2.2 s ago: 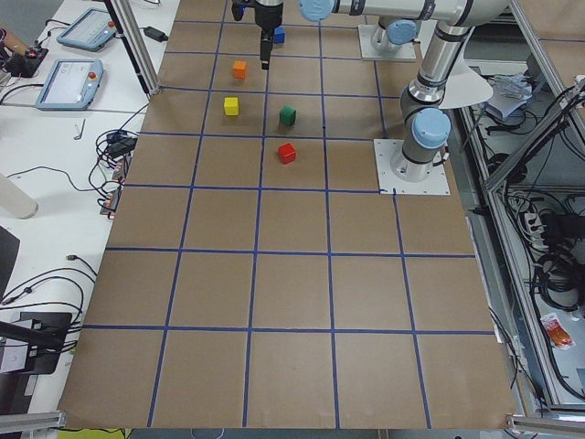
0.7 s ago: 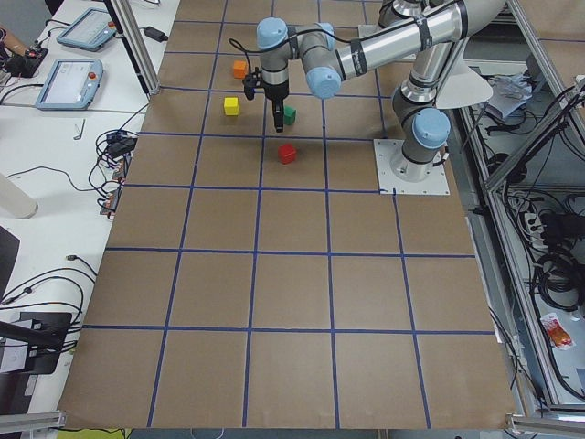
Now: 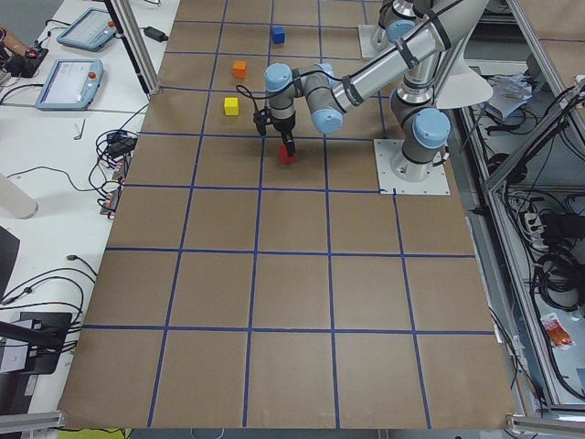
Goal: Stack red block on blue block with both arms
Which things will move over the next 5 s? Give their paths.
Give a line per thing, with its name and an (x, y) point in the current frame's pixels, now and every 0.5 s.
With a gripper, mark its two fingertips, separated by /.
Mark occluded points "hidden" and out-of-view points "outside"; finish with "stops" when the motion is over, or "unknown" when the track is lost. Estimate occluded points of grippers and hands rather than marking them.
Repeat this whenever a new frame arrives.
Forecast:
red block: (287, 154) (283, 149) (279, 144) (275, 131) (270, 111) (266, 90) stops
robot's left gripper: (290, 156)/(285, 139) (293, 161)/(287, 144) (284, 156)/(281, 145) (275, 125)/(275, 115) (267, 89)/(269, 79) (266, 89)/(268, 80) (269, 96)/(271, 84) (261, 95)/(265, 79) (258, 96)/(260, 79) (260, 80)/(262, 62) (260, 75)/(263, 57)
robot's right gripper: outside outside outside outside outside outside outside outside (279, 11)/outside (267, 48)/(267, 35) (263, 75)/(263, 62)

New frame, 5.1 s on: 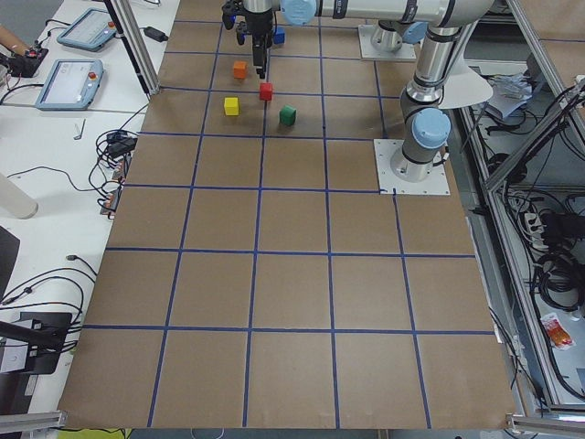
red block: (266, 91) (266, 91) (266, 91) (264, 75) (263, 54) (267, 39) (273, 25) (277, 19) (278, 24) stops
robot's right gripper: (263, 78)/(263, 65) (264, 88)/(264, 75) (264, 94)/(264, 81) (263, 92)/(263, 85) (258, 62)/(259, 55) (264, 20)/(265, 14) (272, 12)/(269, 6) (276, 23)/(273, 17) stops

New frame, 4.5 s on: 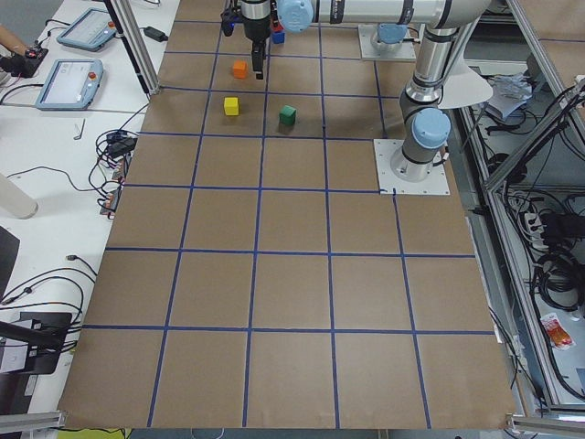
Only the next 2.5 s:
robot's right gripper: (277, 26)/(274, 20) (277, 27)/(274, 20) (280, 21)/(275, 11) outside outside outside

